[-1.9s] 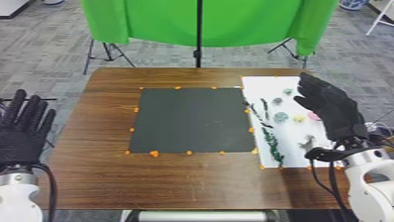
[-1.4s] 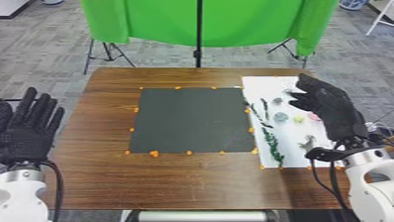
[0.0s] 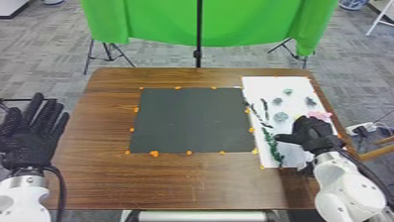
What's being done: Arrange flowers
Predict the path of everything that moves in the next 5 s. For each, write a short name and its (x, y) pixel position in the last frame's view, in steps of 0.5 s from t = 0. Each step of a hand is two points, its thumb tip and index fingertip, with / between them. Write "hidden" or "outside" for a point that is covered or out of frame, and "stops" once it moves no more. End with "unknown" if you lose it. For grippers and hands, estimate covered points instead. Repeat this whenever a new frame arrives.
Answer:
green leafy sprig: (273, 147) (273, 147) (273, 147) (262, 142) (233, 132) (203, 121) (173, 133) (167, 137) (165, 138) (164, 138) (161, 137)
left robot hand: (14, 109)/(39, 94) (15, 109)/(40, 95) (15, 109)/(41, 95) (12, 111)/(37, 96) (9, 113)/(36, 98) (6, 116)/(34, 101) (18, 112)/(44, 99) (9, 114)/(37, 100) (6, 115)/(34, 100) (8, 115)/(35, 100) (16, 111)/(42, 98)
right robot hand: (275, 138)/(295, 125) (271, 140)/(283, 126) (268, 144)/(274, 127) (261, 143)/(268, 129) (229, 129)/(235, 118) (198, 115)/(203, 107) (174, 126)/(179, 117) (176, 127)/(171, 117) (176, 132)/(175, 121) (170, 143)/(178, 130) (154, 151)/(162, 137)

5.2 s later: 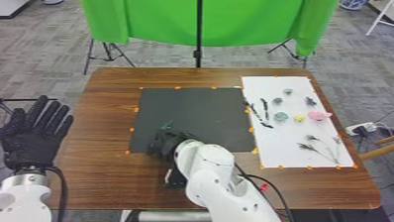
branched sprig with tufts: (322, 149) (322, 149) (322, 149) (322, 149) (323, 148) (308, 133) (248, 116) (213, 122) (187, 133) stops
left robot hand: (19, 110)/(44, 97) (9, 115)/(35, 101) (5, 119)/(30, 104) (1, 122)/(26, 107) (1, 123)/(26, 108) (1, 124)/(27, 109) (7, 123)/(34, 108) (19, 118)/(45, 105) (33, 112)/(57, 101) (36, 111)/(61, 100) (25, 115)/(50, 102)
right robot hand: (148, 152)/(156, 137) (163, 139)/(170, 124) (252, 132)/(264, 118) (324, 130)/(338, 118) (326, 148)/(334, 139) (313, 135)/(318, 126) (257, 121)/(260, 112) (219, 125)/(223, 116) (189, 133)/(192, 124) (185, 134)/(188, 125) (199, 122)/(207, 107)

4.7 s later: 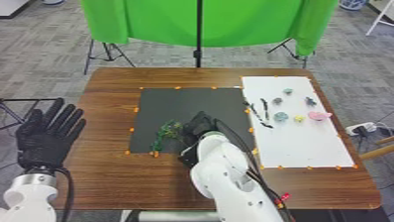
dark forked twig: (260, 113) (260, 113) (260, 113) (255, 116) (243, 121) (231, 126) (225, 131) (217, 131) stops
left robot hand: (36, 111)/(61, 99) (18, 118)/(43, 104) (16, 121)/(42, 107) (17, 122)/(42, 108) (22, 120)/(47, 107) (26, 119)/(51, 106) (30, 118)/(54, 105) (26, 120)/(50, 106) (26, 120)/(50, 106) (25, 120)/(50, 107) (23, 121)/(47, 108)
right robot hand: (183, 134)/(187, 125) (209, 113)/(220, 94) (235, 113)/(247, 97) (247, 115)/(258, 101) (236, 120)/(245, 108) (226, 126)/(232, 115) (220, 129)/(226, 120) (222, 126)/(231, 116) (215, 129)/(226, 119) (211, 132)/(223, 121) (220, 119)/(237, 106)

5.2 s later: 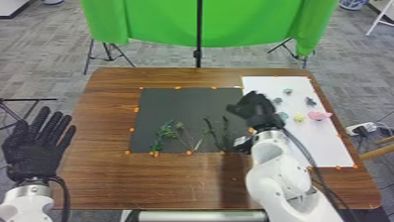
light blue flower: (281, 117) (280, 117) (276, 117) (236, 112) (166, 109) (152, 128) (147, 134) stops
yellow flower: (299, 118) hidden hidden hidden (299, 118) (299, 118) (299, 118) (299, 118) (299, 118) (294, 116) (280, 109)
left robot hand: (22, 121)/(46, 108) (21, 123)/(46, 110) (22, 124)/(47, 111) (24, 124)/(49, 111) (27, 122)/(52, 109) (31, 118)/(54, 105) (33, 117)/(56, 105) (30, 120)/(53, 108) (25, 124)/(49, 110) stops
right robot hand: (227, 109)/(246, 96) (273, 112)/(281, 101) (274, 120)/(279, 110) (237, 115)/(240, 104) (170, 111)/(168, 99) (153, 128)/(151, 115) (156, 128)/(156, 109) (224, 113)/(230, 93) (303, 110)/(312, 98) (294, 113)/(300, 104) (281, 110)/(284, 101)

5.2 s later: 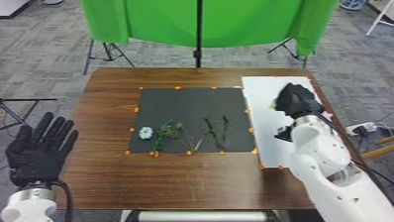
yellow flower: (275, 107) (190, 104) (167, 112) (159, 119) stops
pink flower: (319, 116) (319, 116) (319, 116) (319, 116) (319, 116) (319, 118) (312, 118) (270, 116) (192, 123) (178, 135) (180, 137)
left robot hand: (25, 126)/(49, 113) (34, 119)/(57, 107) (37, 116)/(60, 104) (38, 115)/(61, 103) (34, 120)/(58, 108) (31, 123)/(54, 111) (31, 124)/(54, 112) (33, 124)/(56, 112) (38, 122)/(61, 111) stops
right robot hand: (276, 109)/(278, 101) (193, 104)/(192, 95) (170, 109)/(168, 96) (164, 111)/(163, 95) (230, 99)/(234, 82) (310, 111)/(315, 98) (309, 119)/(310, 110) (269, 115)/(271, 106) (192, 122)/(189, 114) (179, 133)/(175, 124) (179, 134)/(175, 125)

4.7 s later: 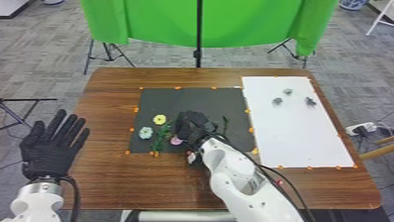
pink flower: (179, 140) (181, 135) (184, 131) stops
small grey-purple flower: (278, 101) (278, 101) hidden (278, 101) (267, 104) (250, 110) (228, 117) (206, 124) (198, 126) stops
right robot hand: (180, 137)/(176, 128) (179, 131)/(174, 123) (222, 98)/(224, 83) (269, 98)/(270, 87) (266, 104)/(267, 95) (249, 110)/(249, 101) (227, 116)/(226, 107) (206, 122)/(203, 113) (217, 111)/(215, 100) (289, 101)/(292, 89) (305, 105)/(307, 95)

